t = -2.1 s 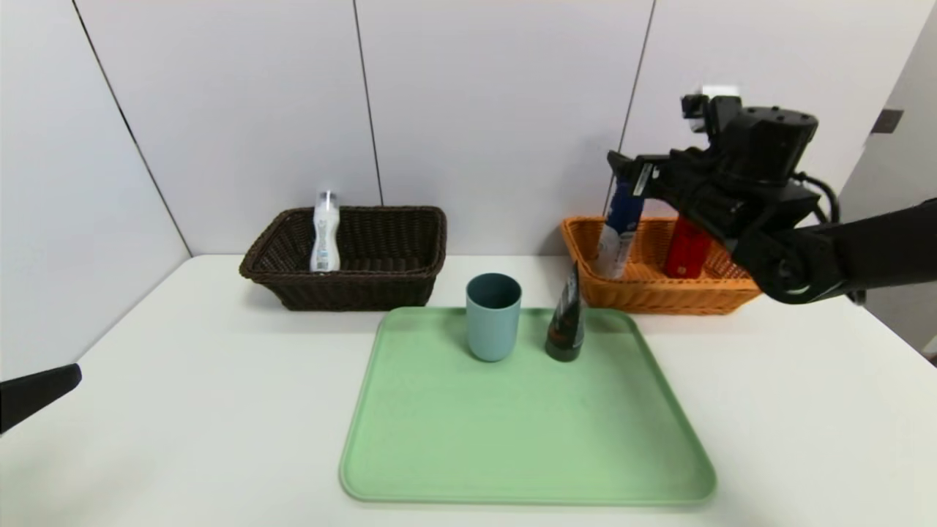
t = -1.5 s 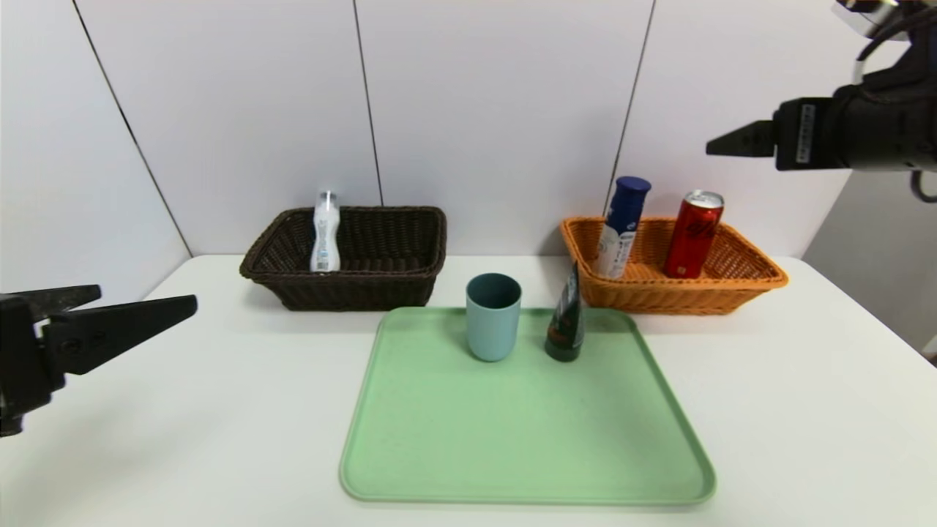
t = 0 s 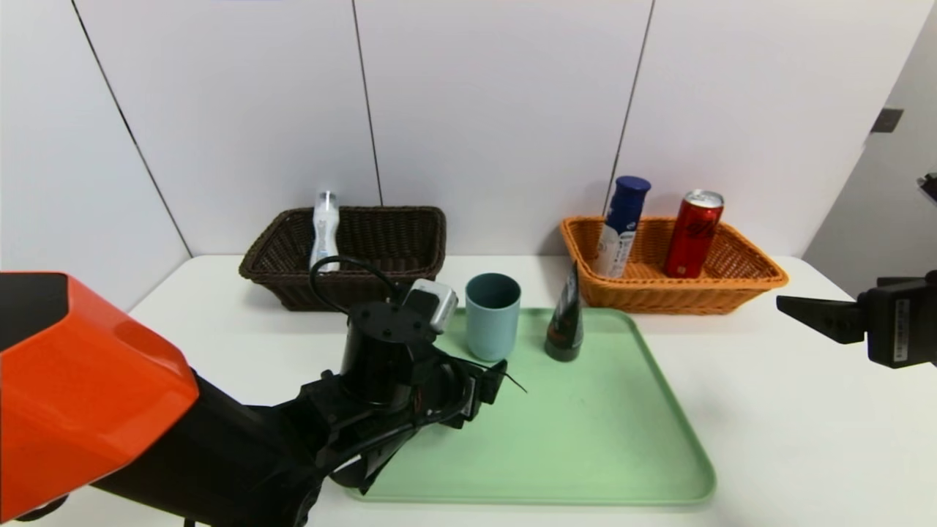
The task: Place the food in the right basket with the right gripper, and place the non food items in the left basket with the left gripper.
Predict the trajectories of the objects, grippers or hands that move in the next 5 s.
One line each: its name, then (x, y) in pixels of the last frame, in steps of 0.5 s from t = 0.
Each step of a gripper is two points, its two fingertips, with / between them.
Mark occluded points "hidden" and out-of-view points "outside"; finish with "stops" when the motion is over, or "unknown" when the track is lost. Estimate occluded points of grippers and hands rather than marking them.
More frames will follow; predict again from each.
teal cup: (493, 318) (493, 318) (493, 318) (494, 317) (494, 312) (495, 307) (485, 254) (411, 174) (351, 184) (354, 215) (359, 231)
robot's left gripper: (437, 339)/(503, 363) (451, 330)/(515, 351) (464, 316)/(529, 334) (476, 307)/(539, 323) (480, 304)/(542, 319) (486, 304)/(528, 314) (484, 272)/(530, 281) (392, 144)/(447, 142) (332, 191)/(379, 190) (342, 225)/(385, 225) (338, 227)/(390, 226)
robot's right gripper: (794, 305)/(895, 287) (771, 273)/(872, 268) (767, 288)/(866, 284) (765, 297)/(864, 293) (764, 303)/(862, 299) (760, 302)/(856, 297) (760, 306)/(856, 301) (757, 313)/(853, 307) (757, 315)/(853, 310) (756, 320)/(851, 315) (755, 323)/(850, 317)

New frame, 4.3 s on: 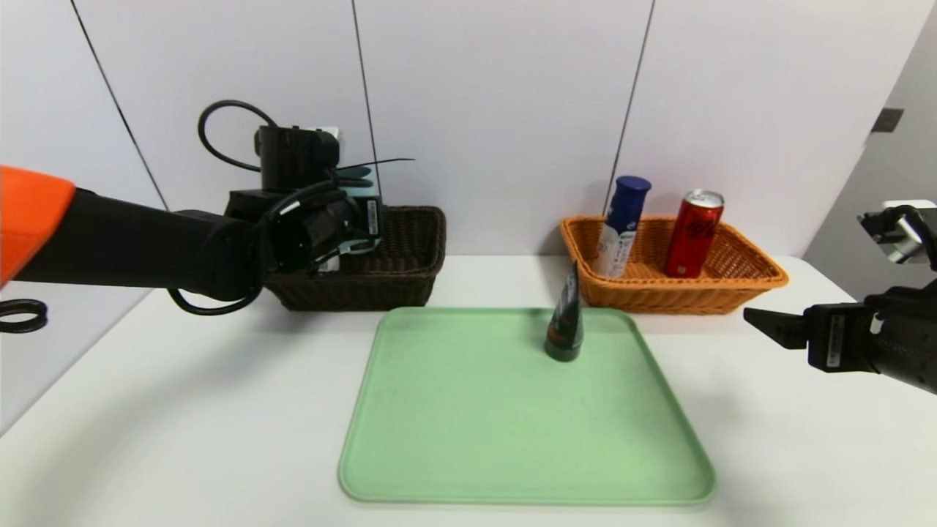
teal cup: (351, 208) (356, 223) (361, 239) (366, 253) stops
robot's left gripper: (338, 208)/(381, 207) (341, 232)/(388, 231) (333, 188)/(393, 186) (387, 181)/(473, 177) (487, 267)/(576, 273) (520, 308)/(608, 322) (539, 299)/(622, 316) (534, 298)/(609, 310) (535, 298)/(606, 309) (541, 301)/(587, 308) (558, 296)/(571, 298)
robot's right gripper: (757, 316)/(853, 311) (755, 323)/(850, 317) (755, 326)/(850, 321) (755, 337)/(849, 331) (754, 340)/(848, 335) (752, 347)/(845, 342) (750, 350)/(843, 344) (748, 351)/(840, 345) stops

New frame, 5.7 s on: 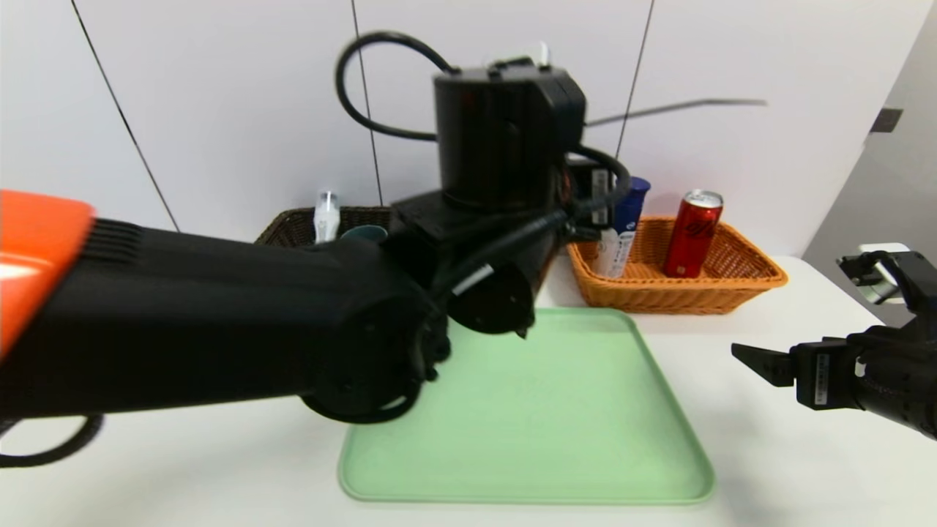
black cosmetic tube: (556, 195) (441, 192) (326, 189) (272, 202) (286, 232) (294, 245) (295, 248) stops
robot's left gripper: (555, 171)/(572, 170) (364, 103)/(379, 101) (282, 158)/(295, 156) (268, 196)/(280, 194) (273, 220)/(285, 218) (260, 212)/(302, 206) (208, 147)/(278, 143) outside/(81, 214) outside stops
robot's right gripper: (746, 353)/(836, 347) (745, 352)/(835, 345) (750, 361)/(841, 354) (751, 363)/(841, 356) (751, 363)/(841, 356) (750, 363)/(841, 356) (751, 355)/(841, 349) (783, 367)/(878, 354) (899, 459)/outside outside outside

